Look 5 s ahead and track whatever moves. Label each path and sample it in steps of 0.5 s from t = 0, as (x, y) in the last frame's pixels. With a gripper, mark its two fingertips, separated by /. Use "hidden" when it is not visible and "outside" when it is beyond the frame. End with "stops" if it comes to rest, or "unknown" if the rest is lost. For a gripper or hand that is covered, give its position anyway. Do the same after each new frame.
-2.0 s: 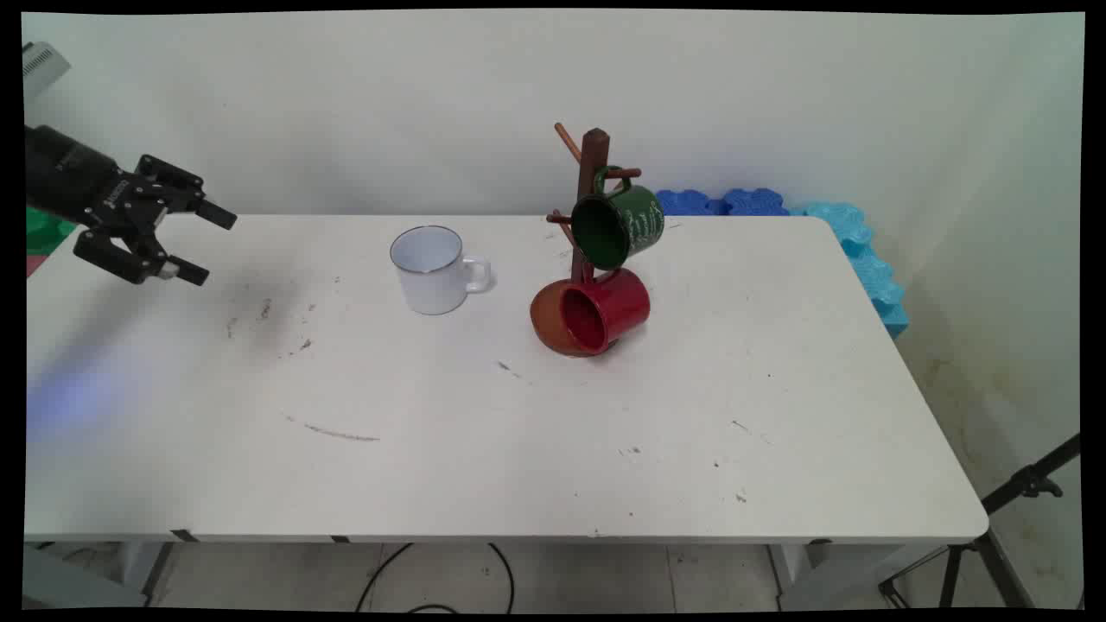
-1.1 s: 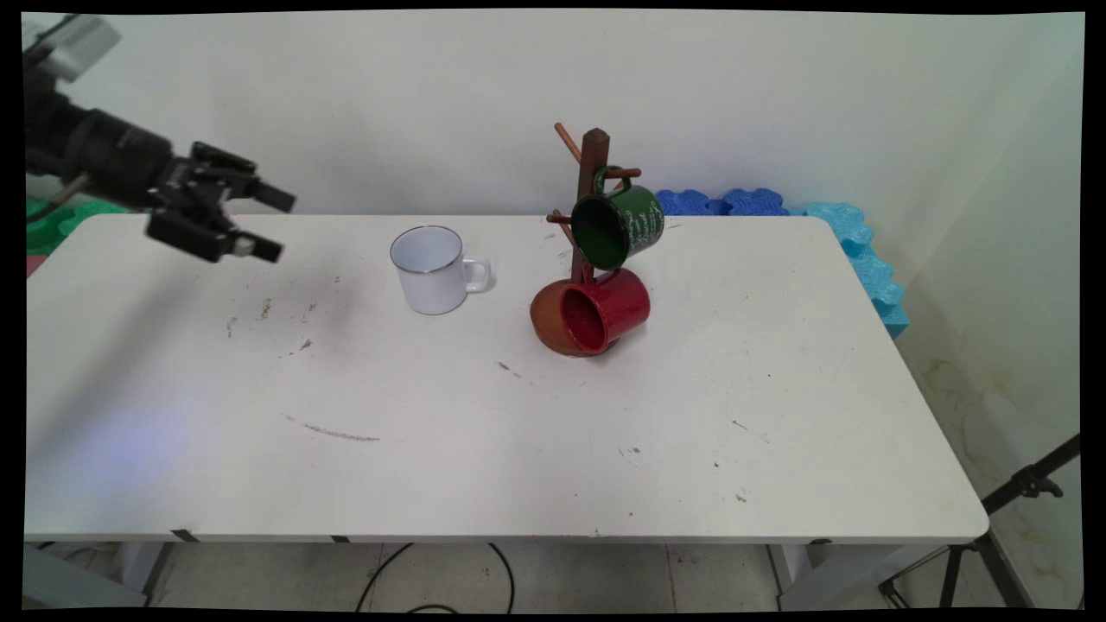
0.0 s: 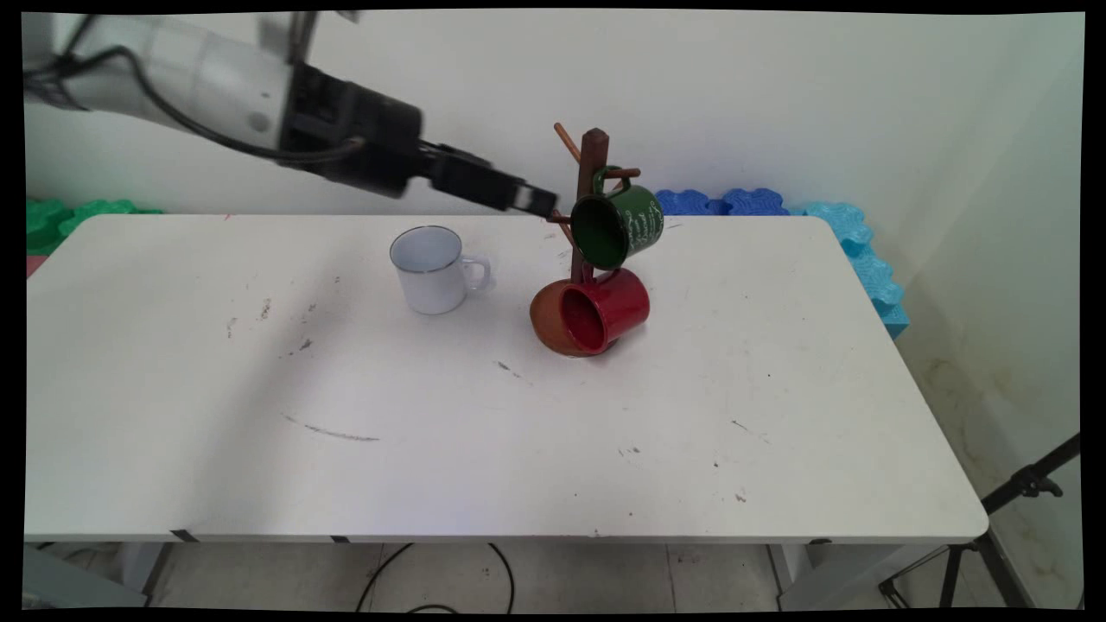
green mug: (617, 225) (617, 225) (617, 225) (617, 225) (617, 225) (621, 224) (634, 221) (639, 217) (641, 213) (643, 208) (643, 194)
robot gripper: (555, 206)/(527, 190) (608, 225)/(576, 208) (639, 248)/(607, 227) (661, 254)/(625, 233) (679, 247)/(639, 228) (684, 239)/(647, 223) (667, 232)/(653, 225) (660, 229)/(655, 225) (665, 225)/(660, 222) (675, 220)/(668, 216) (677, 204)/(671, 201)

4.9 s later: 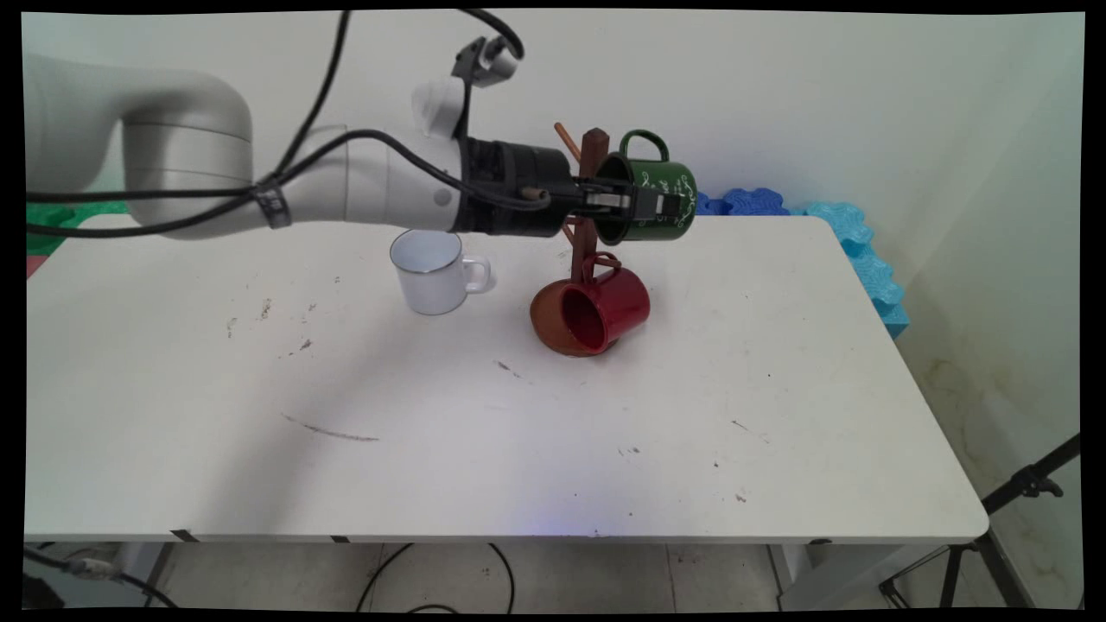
green mug: (645, 195) (633, 183) (581, 187) (517, 216) (453, 245) (402, 285) (391, 313) (386, 313) (382, 313) (385, 318) (394, 326)
robot gripper: (679, 206)/(672, 202) (663, 198)/(658, 194) (603, 209)/(600, 204) (524, 245)/(524, 239) (446, 282)/(448, 275) (391, 321)/(393, 314) (377, 344)/(380, 337) (375, 344)/(378, 337) (372, 344)/(376, 337) (374, 349)/(377, 342) (377, 357)/(381, 350)

